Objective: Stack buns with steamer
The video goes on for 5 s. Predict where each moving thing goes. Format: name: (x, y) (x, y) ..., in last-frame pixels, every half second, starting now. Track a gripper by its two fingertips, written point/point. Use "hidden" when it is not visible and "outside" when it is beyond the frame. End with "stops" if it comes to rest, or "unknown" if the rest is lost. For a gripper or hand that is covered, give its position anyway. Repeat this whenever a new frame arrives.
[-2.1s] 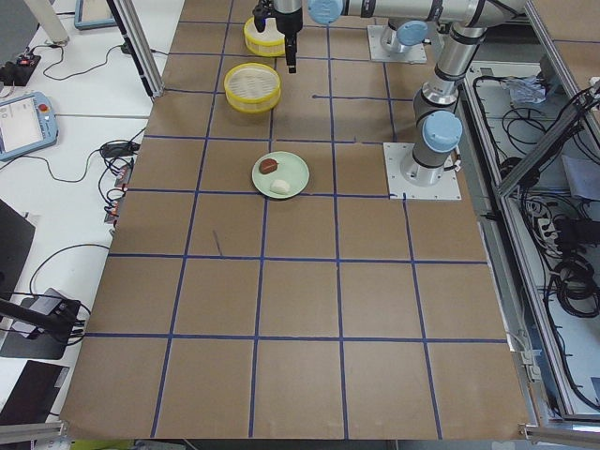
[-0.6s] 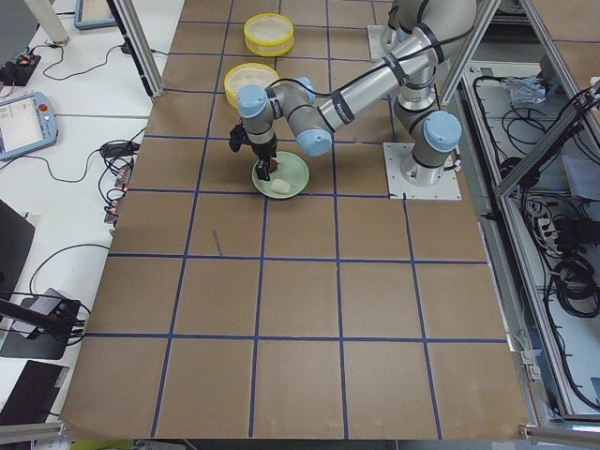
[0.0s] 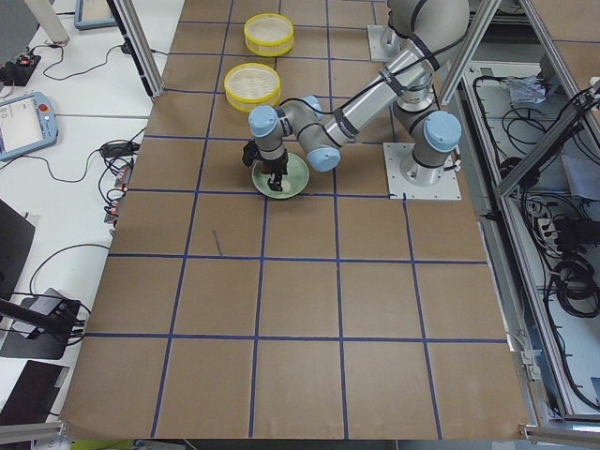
white bun: (279, 187) (271, 175) (264, 154) (258, 117) (252, 80) (252, 77) (252, 80) (251, 84) hidden hidden hidden
robot's left gripper: (279, 192)/(285, 172) (280, 186)/(281, 183) (258, 145)/(259, 144) (252, 97)/(252, 96) (251, 80)/(251, 78) (251, 79)/(251, 75) (253, 83)/(252, 69) (253, 82)/(253, 66) (247, 86)/(248, 69) (247, 106)/(249, 88) (250, 137)/(252, 118)
robot's right gripper: outside outside outside outside outside (275, 9)/(276, 0) (275, 15)/(276, 6) (270, 19)/(272, 11) (268, 23)/(271, 17) (270, 24)/(271, 21) (273, 14)/(274, 13)

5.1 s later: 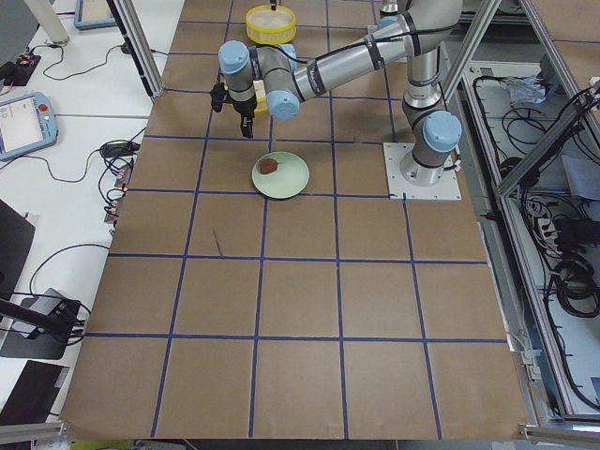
brown bun: (268, 166) (268, 166) (268, 166) (268, 166) (267, 168) (260, 156) (257, 148) (256, 143) stops
yellow steamer basket: (271, 24) (269, 34) (268, 44) (266, 53) (267, 56) (259, 62) (255, 66) (253, 68) (252, 70) stops
robot's left gripper: (252, 143)/(253, 125) (261, 166)/(262, 149) (270, 177)/(270, 160) (271, 177)/(271, 162) (268, 170)/(268, 168) (261, 158)/(262, 157) (257, 144)/(257, 143) stops
robot's right gripper: (274, 11)/(274, 10) (270, 8)/(270, 6) (268, 21)/(268, 20) (271, 36)/(271, 35) (271, 38)/(272, 37) (265, 44)/(266, 43) (257, 48)/(258, 46) (257, 51)/(258, 50) (259, 56)/(260, 54) stops

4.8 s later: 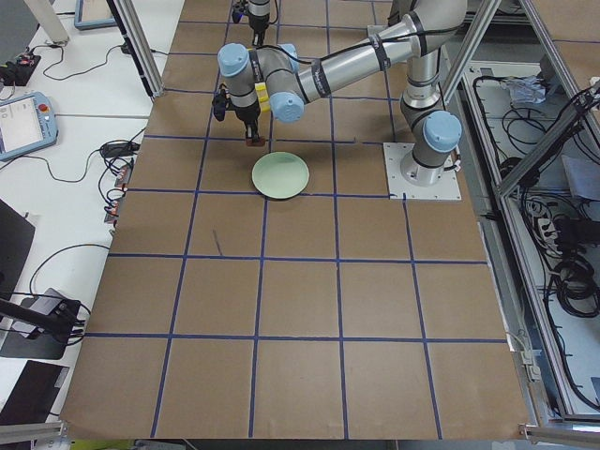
brown bun: (256, 142) (256, 142) (256, 122) (255, 100) (255, 78) (254, 71) (253, 66) (253, 64) (254, 67) stops
robot's left gripper: (257, 142)/(257, 140) (257, 142)/(257, 140) (257, 141)/(257, 140) (253, 133)/(253, 131) (253, 86)/(253, 85) (267, 58)/(266, 56) (257, 61)/(257, 60) (252, 65)/(250, 53) (248, 63)/(246, 44) (247, 64)/(244, 45) (272, 74)/(271, 56)
robot's right gripper: (259, 57)/(260, 56) (259, 57)/(260, 55) (258, 59)/(260, 53) (256, 51)/(259, 42) (265, 15)/(270, 4) outside outside stops

